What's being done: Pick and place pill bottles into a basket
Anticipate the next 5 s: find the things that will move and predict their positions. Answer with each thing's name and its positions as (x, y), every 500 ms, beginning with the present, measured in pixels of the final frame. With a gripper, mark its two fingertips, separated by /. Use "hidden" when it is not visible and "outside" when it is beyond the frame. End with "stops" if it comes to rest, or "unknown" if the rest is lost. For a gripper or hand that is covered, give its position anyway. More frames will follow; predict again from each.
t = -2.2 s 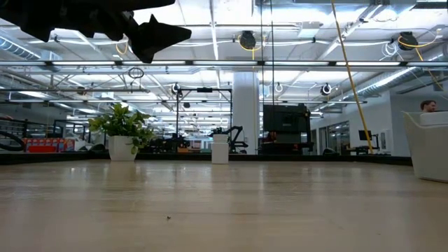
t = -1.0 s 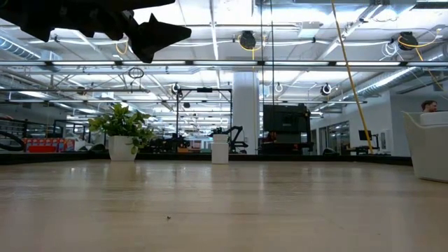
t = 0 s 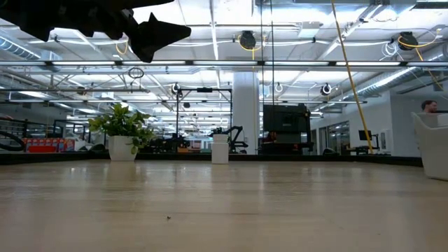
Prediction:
robot's left gripper: (192, 31)/outside (192, 31)/outside (191, 40)/(178, 7) (188, 80)/(195, 65) (188, 88)/(196, 76) (186, 91)/(194, 81) (185, 86)/(187, 72) stops
robot's right gripper: outside outside outside outside/(349, 9) (282, 43)/(284, 50) (255, 86)/(257, 90) (232, 107)/(236, 111) (217, 116)/(225, 120) (217, 117)/(224, 123) (216, 125)/(223, 130) (214, 131)/(221, 135)

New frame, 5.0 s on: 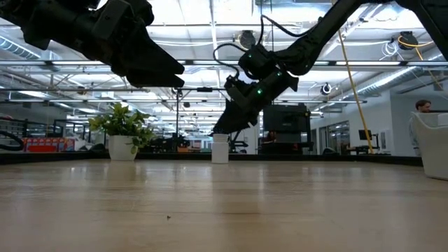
white pill bottle: (220, 149) (220, 149) (220, 149) (220, 135) (235, 90) (273, 51) (321, 25) (360, 5) hidden hidden hidden
robot's left gripper: (185, 84)/(186, 71) (185, 84)/(185, 72) (185, 85)/(185, 72) (185, 85)/(185, 72) (185, 85)/(185, 71) (191, 69)/(193, 50) (194, 62)/(196, 39) stops
robot's right gripper: (214, 131)/(221, 135) (215, 139)/(222, 142) (216, 140)/(220, 142) (216, 134)/(220, 135) (230, 86)/(232, 90) (271, 30)/(273, 35) (310, 4)/(310, 12) outside outside/(421, 10) outside outside

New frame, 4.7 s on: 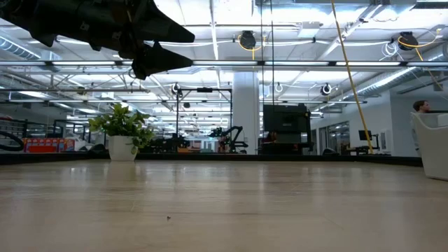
robot's left gripper: (194, 62)/(196, 39) (194, 62)/(196, 39) (194, 62)/(196, 39) (194, 62)/(196, 39) (194, 62)/(196, 39) (192, 64)/(197, 45) (195, 52)/(181, 29) (197, 36)/(165, 11) (196, 75)/(171, 61) (163, 94)/(141, 81) (149, 86)/(128, 69)
robot's right gripper: outside outside outside outside outside (416, 49)/(405, 69) (372, 21)/(362, 39) (371, 19)/(341, 44) (374, 58)/(345, 78) (378, 62)/(350, 81) (382, 48)/(356, 67)

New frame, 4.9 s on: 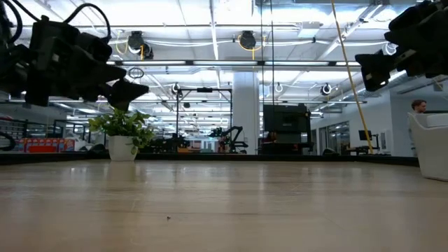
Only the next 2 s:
robot's left gripper: (149, 86)/(127, 71) (141, 82)/(121, 64) (126, 71)/(104, 52) (117, 63)/(97, 43) (116, 69)/(103, 52)
robot's right gripper: (384, 45)/(357, 64) (387, 47)/(360, 68) (386, 42)/(358, 61) (382, 45)/(358, 63) (362, 69)/(344, 81)

